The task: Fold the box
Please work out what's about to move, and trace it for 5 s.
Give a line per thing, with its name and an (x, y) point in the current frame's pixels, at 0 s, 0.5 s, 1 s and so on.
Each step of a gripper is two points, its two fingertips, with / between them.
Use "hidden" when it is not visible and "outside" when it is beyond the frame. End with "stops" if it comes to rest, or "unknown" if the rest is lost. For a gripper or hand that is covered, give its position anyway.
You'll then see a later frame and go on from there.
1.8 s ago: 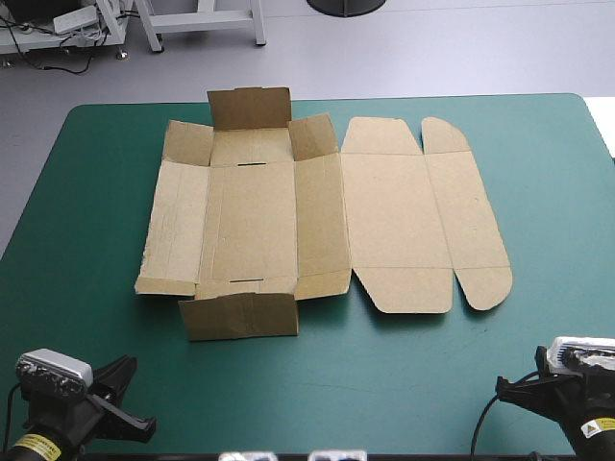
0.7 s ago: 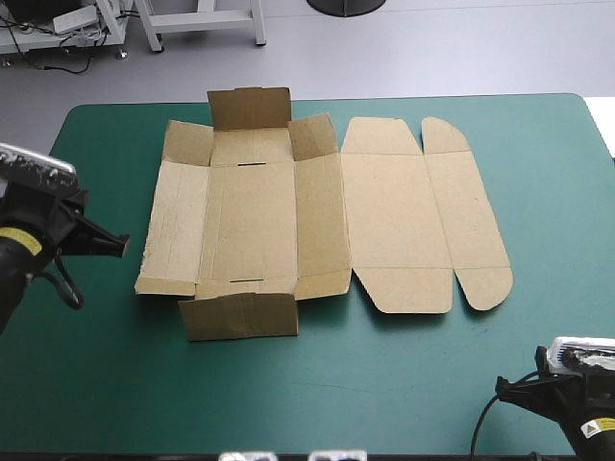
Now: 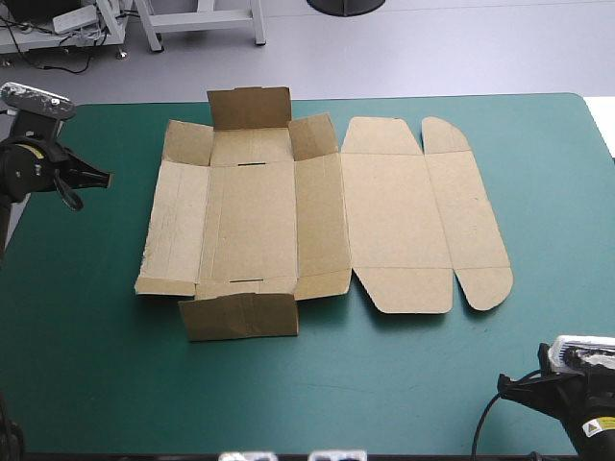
brown cardboard box: (315, 216) (315, 216) (315, 216) (315, 216) (315, 216) (316, 216) (311, 213) (300, 204) (327, 217) (351, 270) (337, 306)
left gripper: (61, 152)/(71, 156) (87, 192)/(90, 197) (117, 221)/(109, 228) (148, 228)/(131, 238) (167, 230)/(151, 240) (182, 231)/(171, 238) (182, 224)/(177, 227) (175, 190)/(170, 192) (203, 176)/(198, 174) (236, 181)/(232, 177) (275, 193)/(273, 188)
right gripper: (540, 345)/(549, 345) (541, 343)/(550, 343) (544, 343)/(552, 343) (547, 344)/(556, 344) (548, 344)/(556, 344) (548, 344)/(556, 344) (548, 343)/(557, 343) (553, 339)/(561, 339) (555, 333)/(564, 333) (555, 331)/(564, 331) (557, 327)/(566, 327)

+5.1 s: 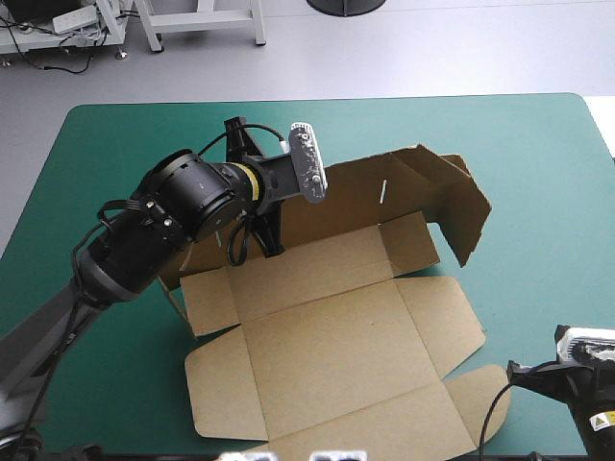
brown cardboard box: (334, 310) (349, 317) (355, 316) (354, 314) (353, 312) (353, 312) (352, 312) (348, 311) stops
left gripper: (281, 195)/(279, 189) (301, 204)/(299, 198) (309, 211)/(309, 205) (311, 211)/(310, 205) (313, 211)/(312, 205) (317, 215)/(316, 209) (319, 216)/(318, 210) (316, 211)/(315, 205) stops
right gripper: (557, 327)/(566, 327) (566, 315)/(577, 315) (590, 253)/(600, 253) (569, 175)/(576, 177) (542, 123)/(546, 127) (495, 154)/(498, 159) (489, 175)/(492, 181) (477, 183)/(479, 190) (454, 215)/(457, 222) (446, 237)/(450, 244) (447, 241)/(451, 248)

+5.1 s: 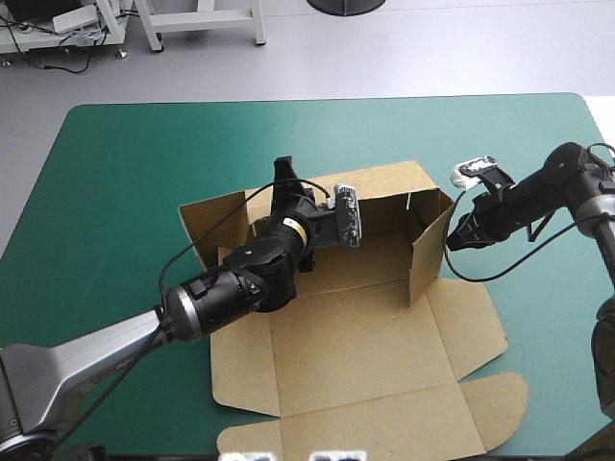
brown cardboard box: (346, 314) (345, 314) (345, 314) (344, 313) (342, 311) (346, 306) (349, 301) (352, 298) (351, 301) (352, 303) (366, 303)
left gripper: (316, 208)/(315, 203) (315, 208)/(314, 202) (315, 207)/(314, 201) (312, 206)/(311, 201) (309, 205)/(308, 200) (306, 205)/(304, 199) (302, 204)/(300, 198) (301, 204)/(297, 196) (303, 206)/(299, 195) (309, 210)/(304, 193) (341, 225)/(332, 196)
right gripper: (447, 241)/(451, 248) (440, 243)/(444, 250) (430, 247)/(434, 253) (426, 244)/(430, 251) (419, 235)/(423, 243) (407, 220)/(410, 228) (394, 206)/(398, 213) (385, 192)/(391, 198) (385, 183)/(399, 185) (386, 174)/(406, 173) (390, 172)/(409, 173)

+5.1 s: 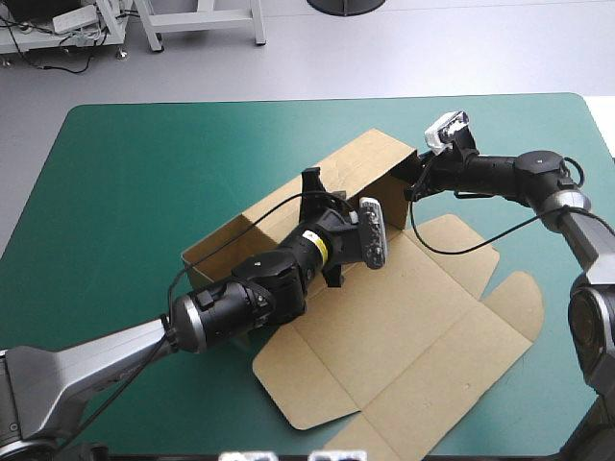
brown cardboard box: (368, 303) (368, 303) (365, 303) (365, 311) (379, 318) (394, 325) (392, 314) (391, 308) stops
left gripper: (345, 228)/(336, 196) (391, 264)/(389, 230) (331, 221)/(319, 195) (203, 173)/(186, 152) (167, 171)/(147, 151) (144, 175)/(120, 156) (146, 184)/(124, 163) (148, 188)/(127, 166) stops
right gripper: (390, 172)/(409, 173) (390, 170)/(404, 173) (392, 170)/(403, 173) (399, 177)/(409, 179) (405, 182)/(415, 183) (411, 186)/(421, 186) (412, 182)/(422, 180) (413, 173)/(427, 171) (417, 153)/(434, 153) (445, 173)/(462, 173) (440, 204)/(457, 199)

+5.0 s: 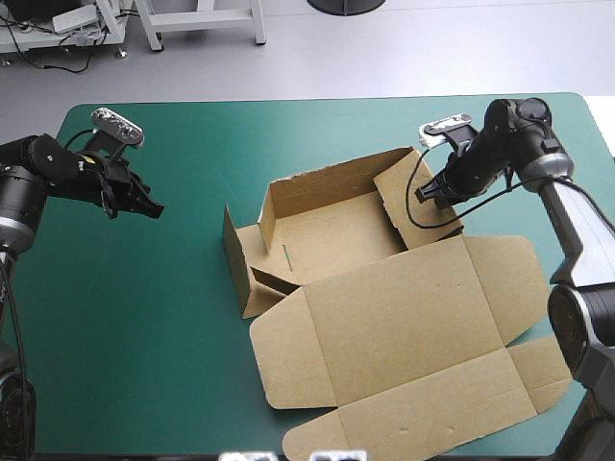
brown cardboard box: (389, 306) (389, 306) (380, 291) (368, 238) (357, 184) (346, 135) (346, 136) (353, 141) (352, 148) (345, 157) (338, 164)
left gripper: (150, 189)/(129, 166) (151, 189)/(130, 166) (151, 185)/(133, 168) (158, 156)/(146, 147) (165, 126)/(159, 125) (171, 98)/(171, 105) (170, 87)/(171, 96) (193, 86)/(195, 95) (201, 90)/(204, 100) (212, 104)/(214, 114) (224, 103)/(226, 113)
right gripper: (439, 206)/(456, 201) (429, 219)/(448, 214) (419, 197)/(431, 195) (427, 146)/(438, 143) (434, 94)/(445, 91) (441, 46)/(452, 43) (441, 46)/(451, 44) (434, 53)/(445, 51) (424, 60)/(435, 58) (411, 66)/(421, 64) (397, 71)/(408, 69)

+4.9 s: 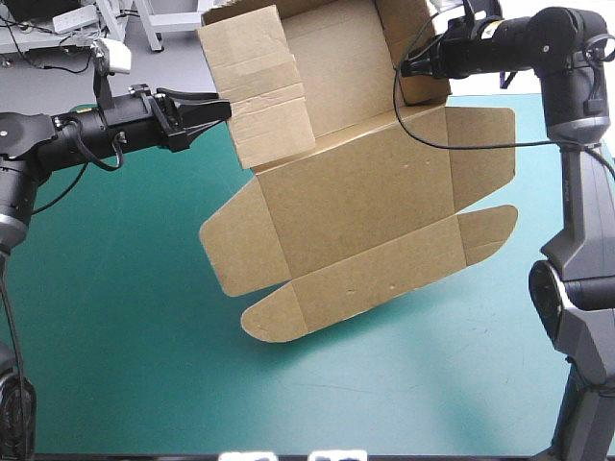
brown cardboard box: (346, 161) (321, 170) (295, 178) (289, 200) (286, 225) (291, 249) (297, 265) (303, 277) (306, 277) (311, 276) (315, 274)
left gripper: (230, 104)/(232, 114) (210, 101)/(212, 110) (191, 98)/(192, 106) (195, 113)/(187, 119) (204, 130)/(186, 136) (220, 149)/(193, 154) (228, 168)/(206, 172) (235, 184)/(216, 187) (240, 192)/(218, 193) (246, 183)/(221, 186) (215, 135)/(192, 138)
right gripper: (405, 67)/(415, 65) (380, 79)/(391, 77) (355, 90)/(366, 89) (351, 114)/(363, 112) (352, 139)/(364, 138) (359, 165)/(370, 163) (365, 184)/(377, 183) (370, 199)/(382, 197) (369, 199)/(386, 196) (368, 183)/(387, 180) (368, 159)/(388, 157)

